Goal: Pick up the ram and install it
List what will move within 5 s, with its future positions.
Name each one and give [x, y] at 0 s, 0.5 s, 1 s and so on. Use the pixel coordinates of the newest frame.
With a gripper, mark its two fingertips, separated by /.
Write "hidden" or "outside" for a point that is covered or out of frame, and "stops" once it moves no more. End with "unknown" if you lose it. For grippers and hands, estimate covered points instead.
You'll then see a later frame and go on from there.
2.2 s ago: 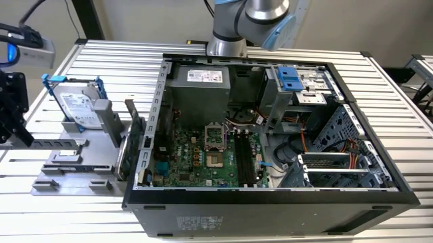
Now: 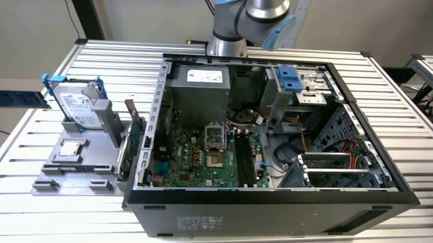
blue RAM stick: [20, 99] [16, 85] [16, 79] [19, 78] [26, 78] [34, 79] [49, 80] [63, 81] [81, 82] [102, 84] [120, 85]
gripper: outside outside outside outside outside [13, 77]/[13, 77] [36, 79]/[36, 79] [57, 80]/[57, 80] [77, 82]/[77, 82] [96, 83]/[96, 83] [114, 84]/[114, 84]

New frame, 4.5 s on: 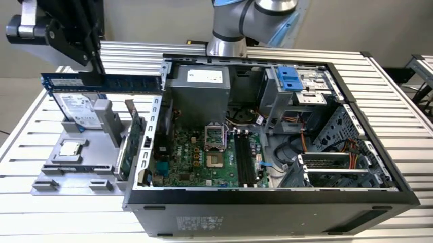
blue RAM stick: [102, 84] [120, 85] [137, 86] [153, 88] [170, 89] [187, 90] [207, 92] [224, 94] [242, 95] [259, 97] [275, 99]
gripper: [96, 83]/[96, 83] [114, 84]/[114, 84] [131, 86]/[131, 86] [147, 87]/[147, 87] [164, 88]/[164, 88] [182, 90]/[182, 90] [200, 92]/[200, 92] [218, 93]/[218, 93] [235, 95]/[235, 95] [252, 96]/[252, 96] [268, 98]/[268, 98]

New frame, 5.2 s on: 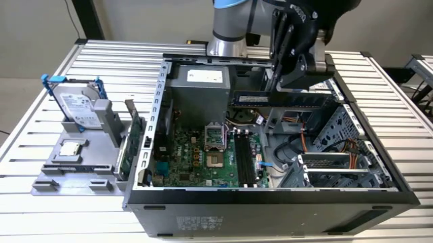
blue RAM stick: [281, 99] [282, 98] [282, 96] [282, 94] [281, 91] [280, 89] [278, 86] [277, 83] [275, 80] [273, 75] [272, 74]
gripper: [275, 99]/[275, 99] [278, 99]/[278, 99] [276, 96]/[276, 96] [274, 93]/[274, 93] [273, 89]/[273, 89] [273, 88]/[273, 88] [272, 85]/[272, 85] [270, 82]/[270, 82] [268, 78]/[268, 78] [267, 74]/[267, 74] [266, 72]/[266, 72]

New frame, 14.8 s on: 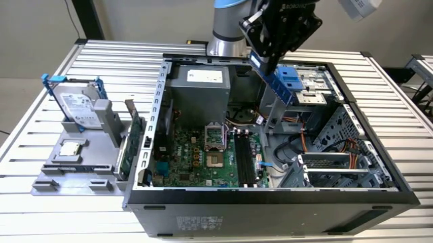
blue RAM stick: [271, 78] [270, 78] [270, 78] [269, 78] [270, 79] [272, 82] [274, 85] [276, 87] [275, 91] [274, 95] [273, 99]
gripper: [266, 72]/[266, 72] [266, 72]/[266, 72] [266, 73]/[266, 73] [266, 73]/[266, 73] [266, 73]/[266, 73] [270, 74]/[270, 74] [272, 78]/[272, 78] [273, 82]/[273, 82] [272, 86]/[272, 86] [272, 90]/[272, 90] [271, 93]/[271, 93]

